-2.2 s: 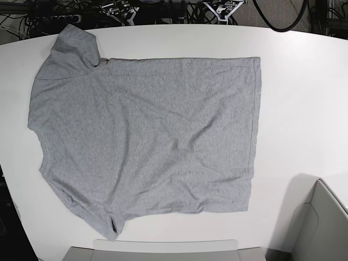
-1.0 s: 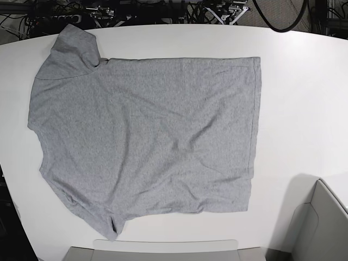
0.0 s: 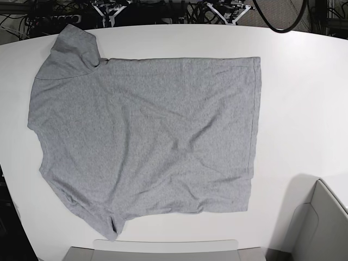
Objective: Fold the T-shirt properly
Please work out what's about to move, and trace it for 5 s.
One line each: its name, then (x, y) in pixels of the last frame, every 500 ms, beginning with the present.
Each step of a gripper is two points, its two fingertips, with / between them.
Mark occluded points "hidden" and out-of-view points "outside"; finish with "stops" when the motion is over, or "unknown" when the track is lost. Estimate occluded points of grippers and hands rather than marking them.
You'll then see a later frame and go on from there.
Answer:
robot's left gripper: (224, 9)/(224, 9) outside (258, 5)/(258, 5) (282, 18)/(282, 18) (285, 45)/(285, 45) (294, 102)/(294, 102) (284, 116)/(278, 115) (277, 113)/(271, 112) (265, 111)/(259, 109) (261, 109)/(255, 108) (263, 104)/(256, 103)
robot's right gripper: (116, 8)/(115, 8) outside outside outside (88, 66)/(88, 66) (89, 123)/(88, 123) (94, 113)/(85, 120) (58, 95)/(45, 96) (52, 59)/(42, 55) (56, 48)/(48, 44) (61, 55)/(52, 52)

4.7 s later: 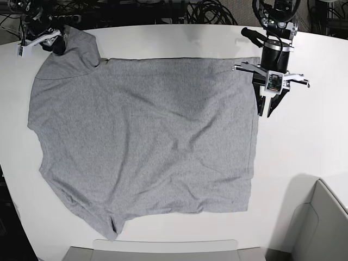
grey T-shirt: (141, 133) (141, 133) (141, 133) (141, 133) (141, 134) (143, 128) (143, 133) (144, 141) (145, 147) (147, 151) (149, 153)
robot's left gripper: (262, 109)/(256, 108) (277, 99)/(270, 101) (268, 71)/(262, 74) (256, 64)/(249, 66) (245, 63)/(244, 64) (255, 62)/(254, 62) (258, 73)/(257, 73) (261, 95)/(260, 95) (260, 110)/(259, 110) (262, 129)/(261, 130) (263, 136)/(263, 136)
robot's right gripper: (60, 53)/(51, 49) (62, 54)/(52, 51) (62, 54)/(53, 51) (60, 54)/(51, 51) (56, 56)/(56, 55) (37, 59)/(37, 59) (21, 78)/(21, 78) (39, 102)/(39, 102) (44, 123)/(44, 123) (54, 141)/(53, 141) (56, 147)/(56, 147)

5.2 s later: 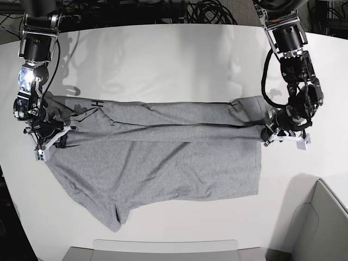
grey T-shirt: (150, 153) (148, 153) (148, 153) (148, 153) (148, 153) (148, 153) (150, 147) (151, 141) (154, 132) (165, 108) (166, 108)
robot's left gripper: (263, 137)/(262, 138) (268, 140)/(264, 143) (268, 121)/(264, 124) (265, 119)/(261, 122) (270, 113)/(267, 118) (262, 103)/(258, 108) (244, 106)/(243, 107) (261, 100)/(260, 100) (273, 83)/(273, 84) (283, 53)/(282, 54) (287, 56)/(284, 59)
robot's right gripper: (61, 145)/(61, 145) (49, 155)/(41, 154) (38, 104)/(31, 101) (39, 108)/(34, 104) (44, 112)/(39, 108) (42, 112)/(38, 108) (44, 117)/(43, 116) (40, 105)/(39, 104) (34, 83)/(34, 82) (43, 62)/(42, 62) (48, 58)/(47, 58)

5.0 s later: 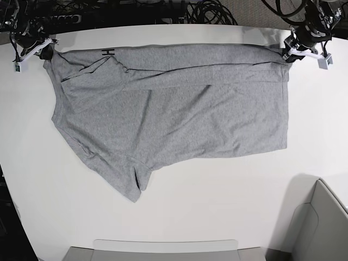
robot's left gripper: (287, 56)/(284, 59) (289, 58)/(285, 60) (311, 78)/(308, 81) (287, 120)/(283, 122) (284, 123)/(279, 125) (283, 122)/(279, 124) (283, 121)/(279, 123) (277, 120)/(273, 123) (277, 122)/(274, 124) (294, 151)/(289, 156) (281, 142)/(274, 146)
robot's right gripper: (48, 58)/(47, 58) (48, 60)/(44, 60) (25, 85)/(21, 85) (81, 145)/(77, 146) (87, 153)/(83, 153) (85, 118)/(81, 119) (73, 166)/(65, 164) (81, 159)/(74, 156) (93, 161)/(86, 159) (104, 161)/(96, 159) (102, 159)/(95, 157)

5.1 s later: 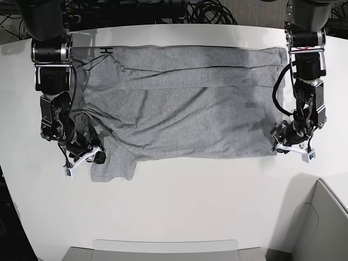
grey T-shirt: (161, 105) (160, 106) (160, 107) (159, 108) (161, 106) (163, 100) (164, 91) (162, 84) (162, 82) stops
robot's left gripper: (280, 144)/(274, 148) (267, 150)/(260, 153) (264, 148)/(263, 148) (275, 155)/(274, 155) (271, 149)/(271, 150) (282, 145)/(281, 145) (288, 121)/(287, 121) (285, 102)/(284, 102) (283, 84)/(282, 84) (277, 81)/(276, 81) (287, 78)/(281, 79)
robot's right gripper: (102, 158)/(94, 156) (102, 158)/(94, 157) (96, 166)/(96, 165) (91, 184)/(91, 184) (97, 176)/(96, 176) (84, 164)/(83, 164) (71, 146)/(70, 146) (65, 122)/(65, 122) (63, 101)/(62, 102) (65, 89)/(64, 89) (78, 85)/(68, 87)

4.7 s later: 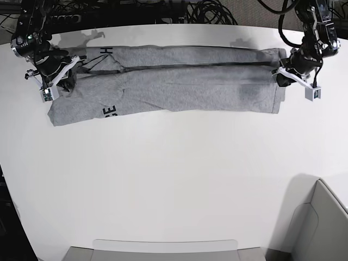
grey T-shirt: (162, 82) (162, 82) (162, 82) (162, 82) (162, 82) (162, 82) (166, 81) (193, 80) (175, 79) (169, 80) (165, 80)
robot's left gripper: (277, 81)/(276, 81) (284, 79)/(278, 80) (297, 83)/(291, 85) (291, 85)/(283, 87) (290, 74)/(282, 77) (273, 70)/(266, 71) (281, 73)/(280, 74) (300, 88)/(298, 88) (251, 76)/(249, 76) (211, 79)/(209, 79) (203, 81)/(200, 81)
robot's right gripper: (69, 86)/(69, 86) (77, 89)/(67, 91) (78, 88)/(68, 90) (78, 88)/(68, 90) (78, 88)/(67, 90) (77, 88)/(67, 90) (77, 89)/(67, 91) (77, 95)/(67, 97) stops

